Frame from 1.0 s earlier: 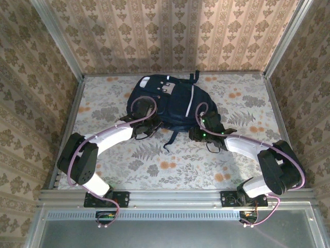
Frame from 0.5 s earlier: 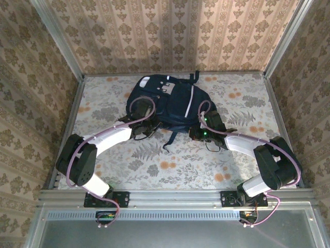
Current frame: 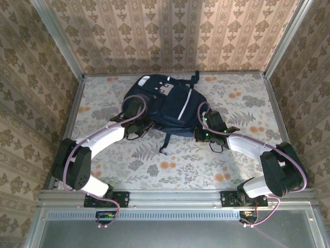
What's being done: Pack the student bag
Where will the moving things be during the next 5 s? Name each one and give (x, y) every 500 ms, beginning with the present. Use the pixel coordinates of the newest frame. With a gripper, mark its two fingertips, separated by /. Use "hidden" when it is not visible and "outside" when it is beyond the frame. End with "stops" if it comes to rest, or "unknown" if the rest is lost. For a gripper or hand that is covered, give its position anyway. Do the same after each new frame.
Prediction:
robot's left gripper: (151, 125)/(151, 125) (147, 115)/(147, 115) (139, 122)/(146, 115) (149, 131)/(154, 125) (154, 129)/(154, 129) (149, 127)/(149, 127) (135, 121)/(138, 118) (123, 125)/(128, 119) (136, 132)/(140, 126) (137, 127)/(137, 127) (132, 124)/(132, 124)
robot's right gripper: (196, 134)/(197, 134) (189, 137)/(189, 137) (165, 143)/(165, 143) (162, 143)/(163, 142) (164, 144)/(164, 143) (182, 139)/(183, 139) (176, 140)/(176, 139) (145, 139)/(145, 139) (146, 140)/(146, 140) (151, 141)/(152, 141) (160, 138)/(160, 138)

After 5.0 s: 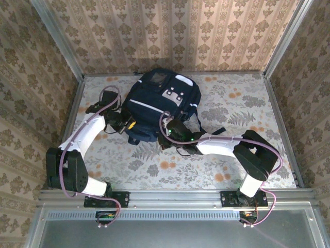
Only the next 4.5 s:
navy blue backpack: (161, 104) (164, 104) (166, 104) (170, 109) (173, 113) stops
robot's left gripper: (132, 124)/(132, 124) (129, 122)/(129, 121) (144, 126)/(145, 126) (174, 136)/(174, 136) (171, 140)/(186, 138) (128, 98)/(147, 102) (101, 114)/(119, 114) (104, 121)/(121, 122) (102, 117)/(120, 118) (102, 117)/(120, 118)
robot's right gripper: (160, 138)/(160, 138) (182, 129)/(182, 129) (188, 127)/(196, 127) (206, 112)/(219, 113) (205, 114)/(225, 114) (212, 105)/(233, 105) (232, 106)/(251, 110) (226, 122)/(244, 125) (220, 113)/(238, 112) (219, 113)/(237, 113)

